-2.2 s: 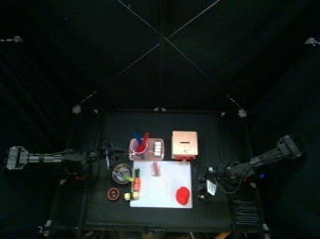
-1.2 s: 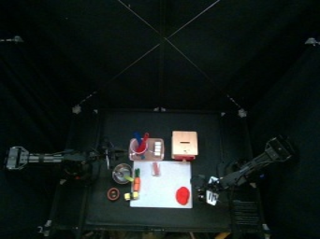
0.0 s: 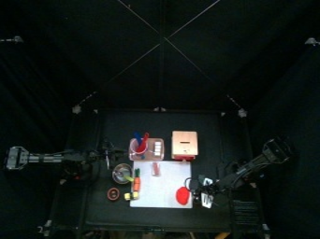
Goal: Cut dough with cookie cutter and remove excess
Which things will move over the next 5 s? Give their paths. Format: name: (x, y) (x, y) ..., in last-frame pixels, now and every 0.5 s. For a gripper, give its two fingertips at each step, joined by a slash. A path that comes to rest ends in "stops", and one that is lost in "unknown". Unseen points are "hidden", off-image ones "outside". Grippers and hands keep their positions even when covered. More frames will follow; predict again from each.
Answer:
small metal cookie cutter: (197, 198) (193, 197) (189, 196) (185, 195) stops
robot's left gripper: (128, 151)/(129, 157) (128, 151)/(128, 157) (128, 151)/(128, 157) (128, 151)/(128, 157) (127, 151)/(128, 157) (127, 151)/(128, 157) (127, 151)/(128, 157) (128, 152)/(128, 158) (132, 155)/(133, 162) (142, 163)/(142, 170) (157, 172)/(156, 180)
robot's right gripper: (197, 201)/(198, 194) (194, 199)/(195, 192) (189, 198)/(190, 191) (185, 197)/(185, 190) (183, 198)/(184, 192) (183, 198)/(184, 192) (183, 199)/(184, 191) (186, 196)/(187, 187) (191, 189)/(191, 180) (192, 189)/(193, 181) (193, 190)/(194, 181)

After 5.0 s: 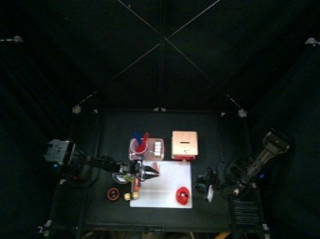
robot's left gripper: (157, 172)/(156, 180) (168, 176)/(165, 189) (173, 184)/(170, 196) (177, 187)/(174, 199) (179, 189)/(175, 200) (179, 191)/(176, 202) (181, 191)/(177, 202) (181, 192)/(177, 203) stops
robot's right gripper: (193, 190)/(194, 181) (190, 197)/(193, 188) (188, 204)/(192, 195) (188, 204)/(193, 194) (186, 203)/(192, 193) (185, 201)/(190, 192) (184, 201)/(190, 192) stops

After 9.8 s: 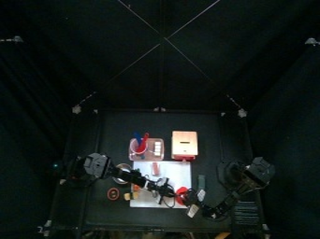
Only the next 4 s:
small metal cookie cutter: (183, 195) (183, 195) (183, 195) (183, 194) (183, 193) (182, 190) (182, 184) (183, 181) (183, 179)
robot's right gripper: (180, 200)/(185, 191) (180, 201)/(184, 192) (180, 200)/(184, 194) (181, 198)/(183, 195) (180, 194)/(182, 191) (180, 191)/(182, 189) (182, 182)/(183, 181) (182, 176)/(184, 174) (179, 179)/(186, 172)

